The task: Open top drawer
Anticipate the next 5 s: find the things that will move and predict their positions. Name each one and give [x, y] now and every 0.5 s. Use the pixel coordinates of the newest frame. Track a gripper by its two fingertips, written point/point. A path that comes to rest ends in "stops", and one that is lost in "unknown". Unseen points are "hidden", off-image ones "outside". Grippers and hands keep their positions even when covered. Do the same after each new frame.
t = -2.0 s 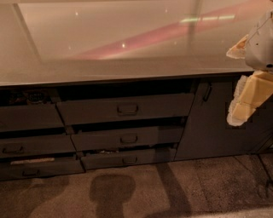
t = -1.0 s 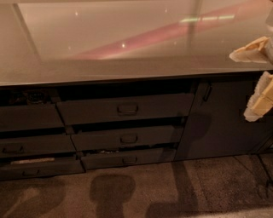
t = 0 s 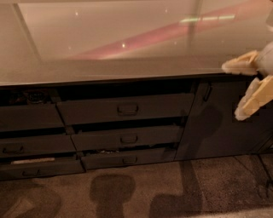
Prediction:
robot gripper: [223, 67]/[238, 118] [215, 79]/[227, 118] [207, 91]/[216, 117] [202, 87]/[208, 112] [196, 84]/[199, 108] [197, 81]/[194, 108] [196, 72]/[183, 104] [195, 75]/[177, 108] [194, 77]/[175, 110] [186, 76]/[177, 112] [178, 78]/[183, 118]

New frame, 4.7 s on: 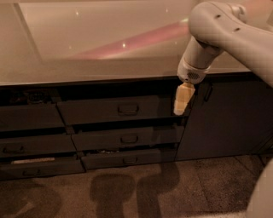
robot gripper: [183, 76]/[178, 113] [179, 82]/[182, 122] [179, 94]/[180, 135] [178, 94]/[181, 135] [174, 94]/[183, 136] [169, 95]/[184, 138] [168, 98]/[186, 138] [174, 96]/[191, 139] [176, 96]/[192, 138] [180, 95]/[193, 134] [182, 94]/[194, 129]

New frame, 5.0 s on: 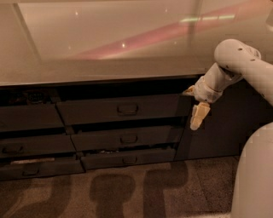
robot gripper: [182, 94]/[194, 129] [175, 92]/[186, 126] [168, 92]/[180, 126] [165, 94]/[178, 127] [164, 95]/[178, 131] [164, 94]/[179, 131] [166, 90]/[179, 126] [170, 91]/[182, 127] [171, 92]/[181, 125] [171, 92]/[178, 121] [171, 92]/[175, 115]

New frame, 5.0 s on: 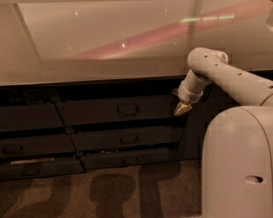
dark grey drawer: [126, 106] [126, 106] [126, 106] [126, 107] [126, 107] [126, 108] [127, 111] [127, 115] stops
robot gripper: [171, 92]/[175, 115] [171, 92]/[174, 112] [171, 92]/[174, 111] [171, 92]/[174, 112] [171, 92]/[174, 113] [173, 93]/[176, 113] [179, 97]/[182, 112] [181, 103]/[183, 114] [181, 104]/[184, 114] stops

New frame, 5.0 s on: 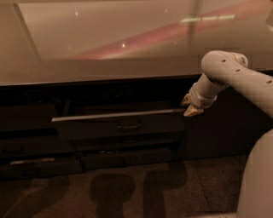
green snack bag: [116, 92] [116, 93] [116, 94] [116, 95] [116, 95] [116, 96] [116, 96] [116, 97] stops
robot gripper: [181, 106]/[184, 115] [182, 106]/[185, 117] [182, 107]/[185, 118] [182, 108]/[185, 119] [183, 109]/[186, 119] [183, 110]/[187, 120] [183, 110]/[186, 120] [183, 111]/[187, 121] [186, 114]/[189, 122] [186, 114]/[189, 121] [186, 114]/[189, 120]

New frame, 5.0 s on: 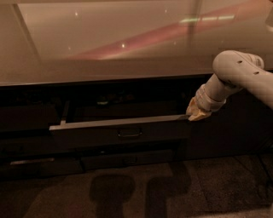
dark grey drawer: [128, 121] [128, 121] [128, 121] [128, 121] [128, 121] [128, 121] [128, 121] [128, 122] [128, 123] [129, 126] [129, 130]
green snack bag: [116, 98] [116, 98] [116, 98] [116, 98] [116, 98] [116, 98] [116, 98] [116, 99] [116, 101] [116, 103] [116, 106]
robot gripper: [186, 114]/[189, 120] [191, 102]/[193, 107] [191, 99]/[193, 103] [189, 100]/[191, 104] [181, 98]/[183, 101] [183, 101]/[186, 104] [185, 108]/[188, 111] [181, 110]/[183, 113] [168, 115]/[171, 119] [169, 118]/[172, 121] [172, 126]/[175, 129]

